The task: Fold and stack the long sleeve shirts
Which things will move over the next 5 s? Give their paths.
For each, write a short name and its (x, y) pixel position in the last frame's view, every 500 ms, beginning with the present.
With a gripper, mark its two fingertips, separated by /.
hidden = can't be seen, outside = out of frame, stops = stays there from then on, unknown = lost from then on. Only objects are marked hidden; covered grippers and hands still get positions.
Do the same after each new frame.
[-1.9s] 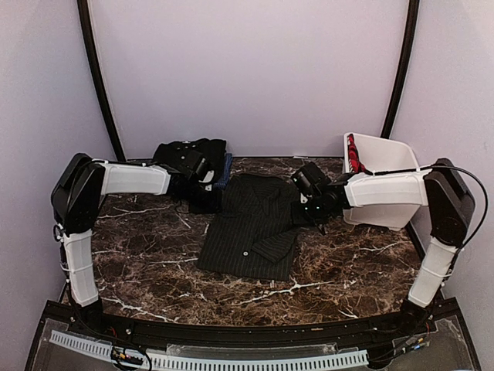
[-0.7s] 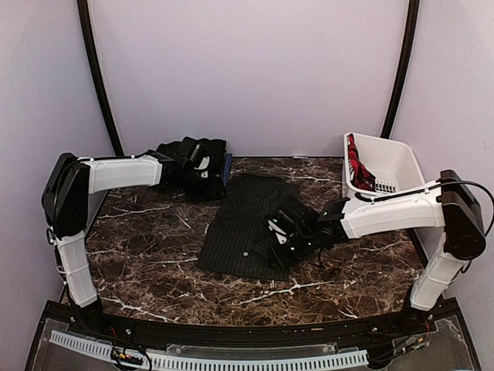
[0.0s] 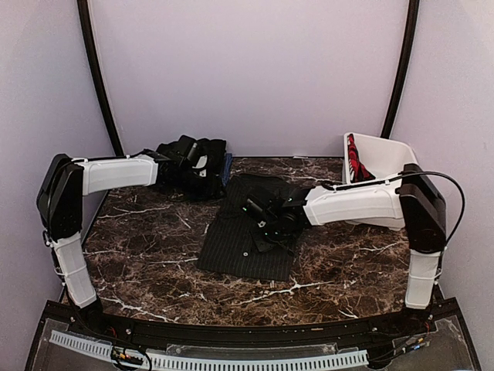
robot's left gripper: (211, 198)/(226, 195) (209, 202)/(225, 200) (210, 205)/(225, 202) (211, 206)/(226, 203) (211, 208)/(226, 204) (210, 206)/(225, 202) (210, 206)/(225, 203) (212, 210)/(225, 206) (246, 225)/(254, 223) (256, 218)/(264, 215) (225, 206)/(235, 201)
robot's right gripper: (265, 240)/(265, 240) (258, 213)/(263, 212) (265, 209)/(271, 208) (259, 239)/(259, 239) (251, 242)/(251, 242) (246, 242)/(253, 242) (243, 222)/(252, 223) (249, 196)/(258, 198) (261, 166)/(284, 167) (273, 181)/(294, 180) (272, 219)/(281, 221)

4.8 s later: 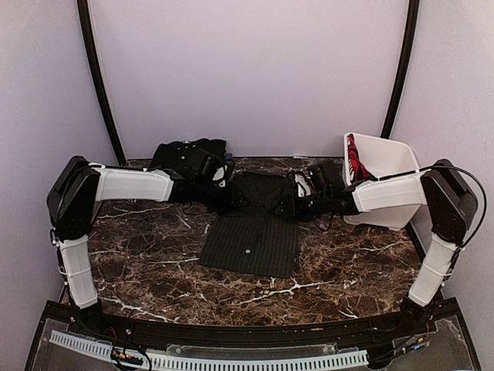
dark pinstriped shirt: (254, 226) (254, 226) (254, 226) (254, 226) (254, 226) (255, 226) (255, 226) (255, 227) (252, 237) (249, 240) (246, 243)
robot's left gripper: (239, 207)/(249, 203) (197, 248)/(207, 245) (192, 253)/(202, 250) (193, 258)/(202, 255) (191, 264)/(199, 262) (195, 264)/(202, 261) (198, 266)/(204, 264) (205, 266)/(206, 266) (198, 282)/(199, 282) (194, 287)/(195, 287) (194, 288)/(195, 288)
robot's right gripper: (271, 212)/(283, 214) (275, 221)/(283, 223) (281, 205)/(291, 207) (276, 267)/(284, 267) (276, 269)/(281, 270) (282, 282)/(288, 283) (289, 283)/(298, 284) (286, 279)/(295, 281) (290, 286)/(299, 286) (285, 302)/(293, 301) (280, 300)/(286, 300)

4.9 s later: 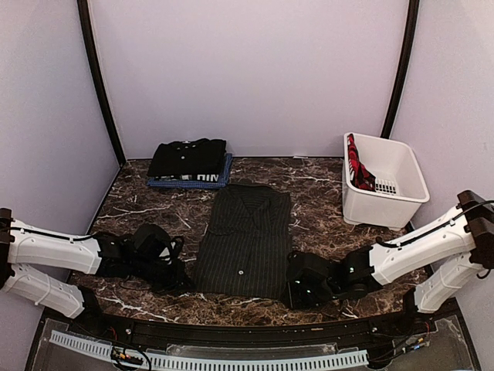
dark pinstriped shirt: (246, 243) (246, 244) (245, 244) (245, 248) (246, 257) (242, 253) (241, 239) (242, 227) (249, 223) (257, 222) (262, 222)
robot's left gripper: (194, 288)/(195, 287) (195, 288)/(195, 288) (194, 290)/(194, 290) (193, 295)/(194, 295) (193, 298)/(194, 297) (187, 273)/(188, 273) (192, 220)/(192, 220) (203, 209)/(203, 208) (215, 193)/(215, 192) (227, 195)/(230, 193) (215, 194)/(228, 186)
robot's right gripper: (282, 299)/(288, 299) (281, 298)/(287, 298) (280, 297)/(286, 297) (285, 296)/(285, 296) (292, 298)/(292, 298) (289, 268)/(289, 268) (282, 211)/(282, 211) (273, 207)/(273, 207) (282, 197)/(282, 197) (300, 205)/(300, 205) (293, 195)/(306, 197)

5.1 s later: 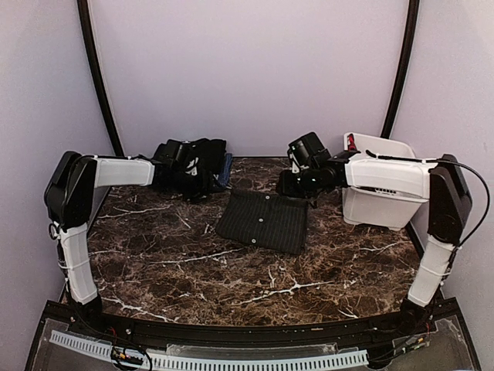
dark pinstriped shirt: (264, 222) (267, 223) (269, 231) (246, 266) (245, 266) (243, 263) (239, 258) (237, 253) stops
robot's left gripper: (212, 199)/(224, 191) (219, 237)/(225, 233) (222, 231)/(226, 229) (211, 229)/(215, 227) (212, 243)/(214, 242) (211, 241)/(211, 240) (214, 236)/(215, 236) (218, 221)/(221, 219) (202, 231)/(206, 229) (193, 265)/(197, 263) (190, 260)/(195, 258)
robot's right gripper: (278, 190)/(290, 191) (265, 205)/(276, 204) (267, 215)/(277, 214) (240, 233)/(252, 231) (262, 226)/(266, 225) (278, 225)/(283, 225) (264, 217)/(269, 217) (271, 230)/(276, 230) (271, 221)/(277, 221) (264, 246)/(270, 246) (270, 247)/(276, 247)

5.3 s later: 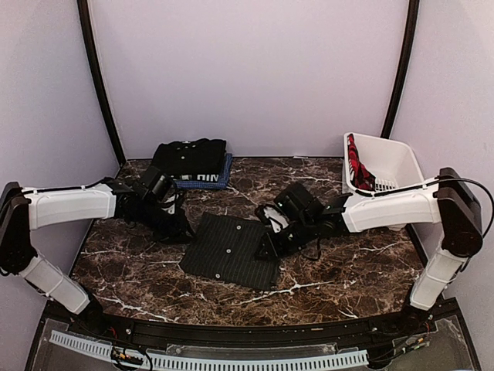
dark pinstriped shirt: (234, 252) (234, 252) (234, 252) (234, 252) (236, 252) (236, 254) (224, 247) (207, 228) (192, 212) (199, 214) (201, 213)
robot's left gripper: (190, 241)/(196, 238) (189, 241)/(196, 239) (187, 240)/(200, 236) (192, 243)/(203, 240) (200, 242)/(207, 241) (202, 243)/(203, 243) (193, 227)/(194, 227) (191, 195)/(192, 195) (203, 180)/(204, 179) (219, 185)/(220, 184) (217, 199)/(218, 198)
robot's right gripper: (256, 257)/(262, 256) (262, 286)/(268, 284) (262, 282)/(269, 280) (267, 261)/(276, 259) (279, 259)/(288, 257) (279, 257)/(287, 255) (265, 251)/(270, 250) (237, 251)/(241, 250) (191, 234)/(196, 234) (187, 236)/(192, 239) (206, 234)/(212, 237)

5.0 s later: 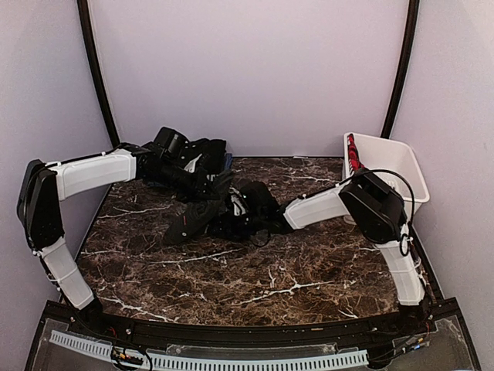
dark pinstriped shirt: (201, 213) (216, 228) (234, 246) (233, 246) (234, 247) (235, 250) (235, 242) (243, 245) stops
robot's left gripper: (218, 199)/(219, 198) (250, 222)/(259, 219) (250, 216)/(267, 211) (193, 214)/(211, 210) (196, 234)/(213, 230) (213, 243)/(215, 242) (200, 234)/(214, 230) (194, 230)/(207, 225) (215, 230)/(224, 227) (217, 237)/(225, 234) (205, 215)/(214, 211)
robot's right gripper: (210, 233)/(217, 235) (266, 224)/(280, 227) (282, 234)/(300, 238) (275, 244)/(292, 246) (265, 241)/(279, 242) (269, 239)/(269, 239) (267, 221)/(267, 221) (277, 220)/(288, 218) (271, 253)/(277, 252) (277, 267)/(283, 266) (251, 237)/(268, 233)

